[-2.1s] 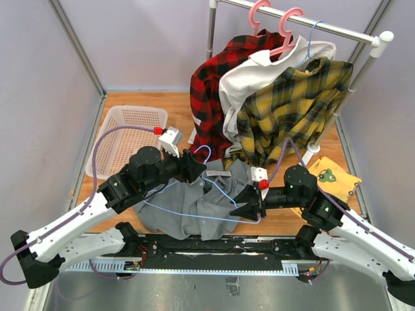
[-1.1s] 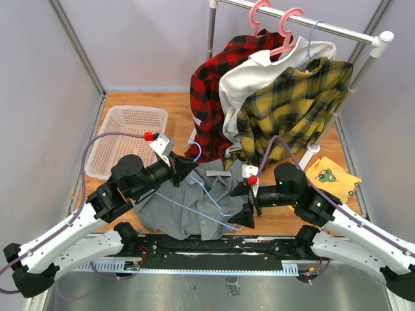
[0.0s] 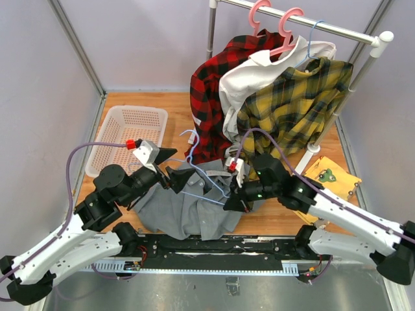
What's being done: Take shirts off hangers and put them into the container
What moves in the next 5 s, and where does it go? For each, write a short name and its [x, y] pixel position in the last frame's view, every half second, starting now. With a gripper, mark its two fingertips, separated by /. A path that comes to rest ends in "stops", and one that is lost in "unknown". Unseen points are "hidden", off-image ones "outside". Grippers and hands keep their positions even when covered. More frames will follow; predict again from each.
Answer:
blue wire hanger: [185, 174] [280, 140] [352, 121] [349, 99] [341, 77] [352, 69] [351, 65] [345, 76] [338, 84] stops
robot's left gripper: [177, 150]/[195, 168] [171, 152]/[185, 175] [171, 152]/[188, 172] [173, 152]/[190, 171] [174, 154]/[192, 171] [172, 155]/[189, 173] [169, 156]/[186, 174] [173, 162]/[190, 179] [184, 179]/[202, 189] [191, 189]/[211, 197] [193, 198]/[214, 204]
robot's right gripper: [224, 208]/[224, 207] [286, 204]/[286, 204] [336, 187]/[337, 187] [331, 164]/[332, 164] [322, 141]/[323, 141] [323, 128]/[324, 129] [322, 119]/[325, 120] [308, 129]/[333, 137] [280, 173]/[303, 172] [265, 180]/[285, 172] [264, 179]/[284, 170]

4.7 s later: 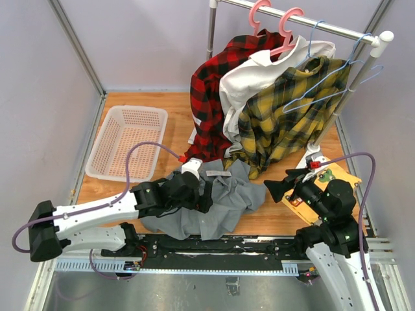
grey shirt: [201, 201] [205, 199] [203, 194] [193, 179] [163, 152] [125, 135] [123, 141] [130, 158] [136, 169] stops
robot's left gripper: [191, 194]/[212, 201] [195, 200]/[215, 204] [198, 202]/[198, 202] [184, 171]/[184, 171] [143, 137]/[144, 137] [110, 124]/[111, 124] [104, 108]/[105, 108] [117, 126]/[118, 126] [134, 148]/[140, 146] [115, 129]/[138, 120] [113, 158]/[132, 144]
robot's right gripper: [265, 180]/[285, 170] [264, 178]/[284, 171] [271, 174]/[293, 169] [277, 171]/[301, 169] stops

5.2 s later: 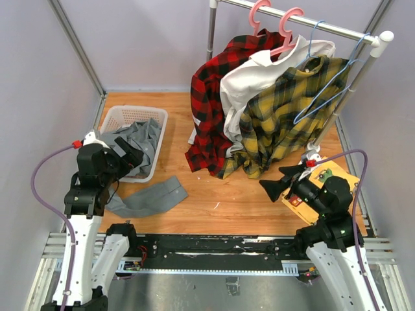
grey shirt: [136, 167] [136, 167] [136, 167] [136, 167] [134, 165] [132, 161] [127, 153] [127, 153] [132, 162] [136, 161] [138, 161]
white plastic basket: [128, 143] [128, 143] [128, 143] [128, 143] [128, 143] [128, 143] [128, 143] [130, 143] [135, 151] stops
robot's left gripper: [123, 165]/[142, 152] [127, 165]/[145, 153] [120, 165]/[140, 154] [119, 165]/[139, 154] [116, 165]/[137, 155] [114, 164]/[136, 154] [92, 155]/[115, 141] [96, 161]/[120, 148] [104, 165]/[126, 151] [113, 163]/[134, 149] [113, 163]/[132, 147]
robot's right gripper: [260, 181]/[278, 168] [244, 208]/[248, 187] [196, 222]/[197, 197] [168, 215]/[171, 193] [165, 207]/[168, 195] [171, 198]/[171, 197] [140, 134]/[141, 133] [138, 125]/[139, 125] [141, 143]/[149, 135] [159, 148]/[169, 135] [189, 179]/[198, 163]

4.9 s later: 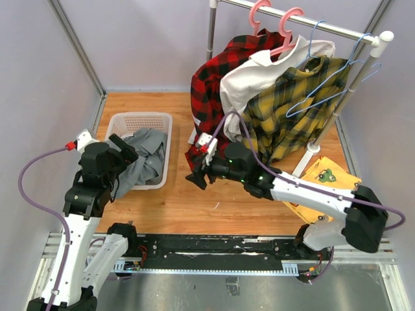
grey shirt: [138, 161] [138, 161] [142, 152] [152, 162] [152, 163] [151, 164] stops
white plastic basket: [135, 151] [135, 151] [140, 146] [149, 155] [150, 157] stops
robot's left gripper: [112, 163]/[132, 147] [119, 165]/[136, 148] [142, 163]/[156, 148] [150, 170]/[162, 155] [119, 147]/[134, 130] [131, 183]/[144, 163] [140, 184]/[154, 167] [127, 157]/[144, 143] [170, 138]/[182, 142] [226, 128]/[240, 143] [248, 97]/[267, 109]
robot's right gripper: [186, 178]/[194, 161] [206, 182]/[216, 165] [223, 180]/[235, 163] [227, 179]/[240, 163] [232, 178]/[246, 162] [231, 178]/[248, 162] [243, 176]/[261, 161] [254, 166]/[276, 157] [256, 173]/[280, 163] [262, 178]/[287, 168] [266, 180]/[291, 170]

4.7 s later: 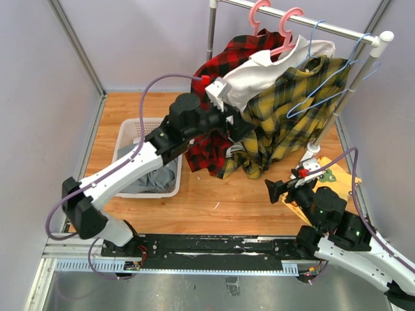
yellow plaid shirt: [288, 115] [288, 115] [289, 115] [289, 115] [289, 113] [286, 117] [273, 126] [264, 142] [257, 159] [255, 164] [256, 171]
blue wire hanger: [307, 67] [308, 67] [309, 66] [309, 65] [311, 59] [304, 63] [279, 79] [257, 109] [237, 142] [238, 152] [242, 165]
robot's left gripper: [238, 111]/[255, 124] [257, 95]/[273, 105] [262, 104]/[269, 110] [268, 105]/[268, 105] [271, 92]/[271, 92] [260, 97]/[260, 97] [238, 113]/[238, 114] [210, 146]/[210, 146] [197, 176]/[197, 177] [200, 183]/[200, 184] [199, 195]/[199, 195]
robot's right gripper: [266, 179]/[291, 169] [265, 180]/[290, 170] [265, 180]/[289, 170] [266, 180]/[290, 172] [275, 179]/[299, 173] [275, 178]/[300, 172] [276, 178]/[301, 171] [274, 178]/[299, 172] [269, 177]/[294, 170] [257, 178]/[280, 168] [241, 179]/[262, 167]

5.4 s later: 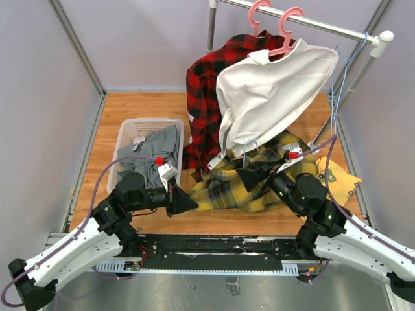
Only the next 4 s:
yellow plaid shirt: [257, 178] [253, 183] [253, 183] [253, 183] [252, 183] [252, 183] [252, 183] [250, 185] [248, 187]
blue wire hanger: [244, 178] [246, 185] [246, 187] [246, 186] [245, 185] [246, 185] [246, 185] [241, 185] [236, 188]
robot's left gripper: [198, 205]/[199, 205] [196, 211]/[196, 211] [196, 211]/[196, 212] [195, 210]/[196, 210] [195, 208]/[195, 208] [196, 207]/[196, 208] [196, 209]/[196, 210] [194, 204]/[196, 209] [199, 190]/[207, 202]
robot's right gripper: [238, 169]/[254, 161] [232, 171]/[246, 166] [237, 170]/[239, 169] [238, 170]/[239, 169] [234, 171]/[248, 164] [243, 167]/[261, 161] [242, 162]/[251, 160] [233, 165]/[242, 161] [226, 173]/[234, 167]

